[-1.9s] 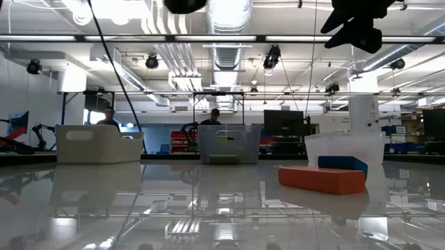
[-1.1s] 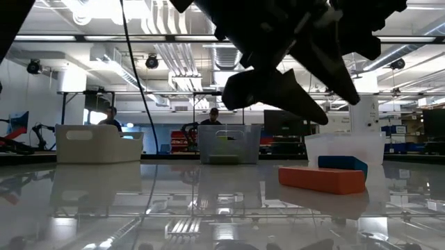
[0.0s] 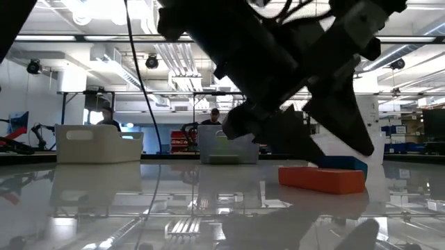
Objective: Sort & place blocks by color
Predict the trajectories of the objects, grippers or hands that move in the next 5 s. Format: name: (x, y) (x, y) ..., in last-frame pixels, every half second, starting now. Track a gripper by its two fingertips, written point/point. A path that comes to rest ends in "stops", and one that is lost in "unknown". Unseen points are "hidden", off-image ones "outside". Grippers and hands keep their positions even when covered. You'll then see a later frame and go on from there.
blue rectangular block: (343, 169) (338, 170) (279, 152) (206, 130) (133, 107) hidden hidden hidden hidden hidden hidden
robot's left gripper: (324, 160)/(363, 149) (321, 174)/(355, 167) (321, 166)/(341, 160) (239, 95)/(248, 91) (133, 107)/(139, 106) (101, 124)/(109, 124) (99, 139)/(107, 141) (106, 131)/(115, 132) (122, 98)/(130, 94) (127, 74)/(134, 69) (128, 80)/(136, 75)
robot's right gripper: (322, 50)/(325, 59) (322, 50)/(325, 59) (322, 49)/(325, 59) (321, 49)/(326, 59) (316, 51)/(324, 62) (308, 59)/(317, 69) (305, 71)/(316, 80) (298, 70)/(310, 81) (288, 41)/(306, 58) (300, 62)/(323, 74) (313, 119)/(344, 129)

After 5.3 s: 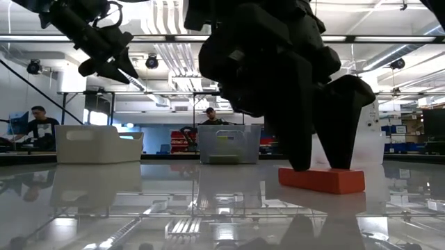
red rectangular block: (321, 180) (321, 180) (294, 117) (292, 84) (307, 92) (322, 117) (336, 141) (343, 152) (345, 157) stops
robot's left gripper: (129, 81)/(136, 77) (129, 81)/(136, 77) (128, 80)/(136, 75) (128, 72)/(135, 65) (138, 44)/(144, 33) (149, 37)/(153, 25) (152, 43)/(157, 32) (153, 44)/(157, 32) (153, 43)/(157, 32) (154, 44)/(158, 32) (159, 41)/(163, 30)
robot's right gripper: (311, 164)/(346, 170) (323, 183)/(341, 184) (294, 125)/(308, 130) (297, 74)/(304, 79) (321, 91)/(319, 95) (355, 120)/(349, 123) (351, 137)/(344, 138) (349, 137)/(343, 139) (345, 131)/(340, 132) (318, 91)/(329, 96) (339, 40)/(357, 53)

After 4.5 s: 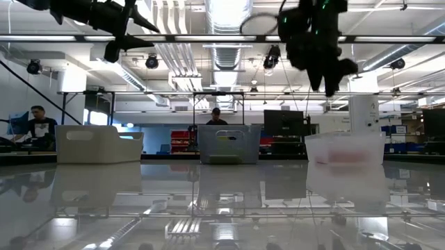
blue cylinder block: hidden hidden hidden hidden hidden hidden hidden (420, 84) (339, 78) (279, 21) (274, 2)
robot's left gripper: (154, 44)/(158, 32) (159, 41)/(163, 30) (162, 47)/(167, 35) (163, 47)/(167, 36) (163, 47)/(167, 36) (163, 47)/(167, 36) (162, 47)/(167, 36) (164, 34)/(167, 22) (165, 16)/(166, 3) outside outside
robot's right gripper: (318, 91)/(329, 96) (339, 40)/(357, 53) (430, 31)/outside outside outside outside outside outside (336, 87)/(342, 95) (273, 3)/(274, 15) outside/(271, 3)

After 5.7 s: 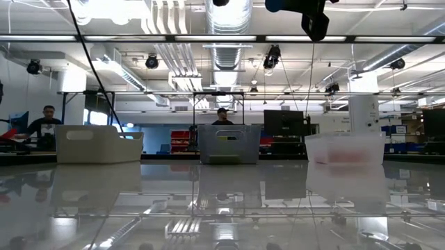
blue cylinder block: (274, 3) (275, 3) (274, 3) (274, 3) (274, 3) (274, 3) (273, 2) (272, 3) (241, 26) hidden hidden
robot's left gripper: outside outside outside outside (269, 1)/outside outside outside outside (248, 25)/(252, 14) (137, 106)/(144, 105) (96, 124)/(102, 125)
robot's right gripper: outside/(270, 3) outside/(271, 5) outside/(270, 4) outside/(270, 4) outside/(270, 4) outside/(270, 4) outside/(270, 3) outside/(270, 8) outside/(271, 15) outside/(271, 18) outside/(271, 20)

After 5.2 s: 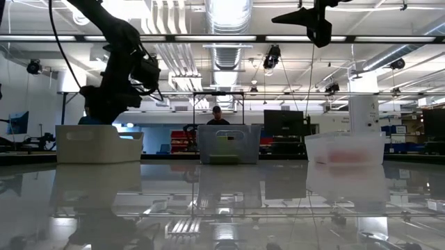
blue triangular block: hidden hidden hidden hidden hidden hidden hidden hidden (349, 75) (292, 28) (282, 17)
robot's left gripper: (95, 127)/(102, 129) (94, 127)/(103, 129) (138, 102)/(146, 98) (170, 75)/(176, 68) (168, 78)/(174, 72) (168, 78)/(175, 72) (169, 76)/(176, 70) (171, 75)/(178, 69) (183, 64)/(189, 56) (233, 7)/outside (266, 16)/outside
robot's right gripper: outside/(271, 20) outside/(273, 23) (360, 75)/(388, 89) outside outside outside outside outside (397, 84)/(397, 84) (301, 27)/(301, 27) (290, 16)/(290, 16)

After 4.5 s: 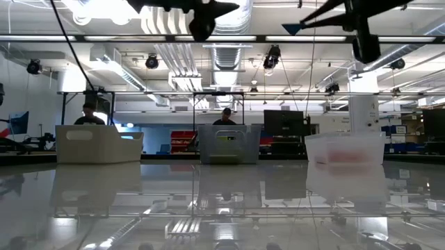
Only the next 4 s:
blue triangular block: (292, 28) (282, 17) (280, 20) (278, 26) (277, 29) (280, 28) (281, 26) (276, 25) (273, 19)
robot's left gripper: (233, 7)/outside (266, 16)/outside (272, 32)/(274, 10) (272, 29)/(274, 12) (272, 29)/(273, 18) (272, 25)/(272, 24) (272, 22)/(272, 22) (268, 22)/(268, 22) (263, 15)/(263, 15)
robot's right gripper: (301, 27)/(301, 27) (290, 16)/(290, 16) (289, 17)/(289, 17) (285, 27)/(285, 27) (284, 28)/(284, 28) (283, 29)/(284, 30) (281, 26)/(285, 38) (283, 27)/(283, 27) (281, 19)/(281, 20)

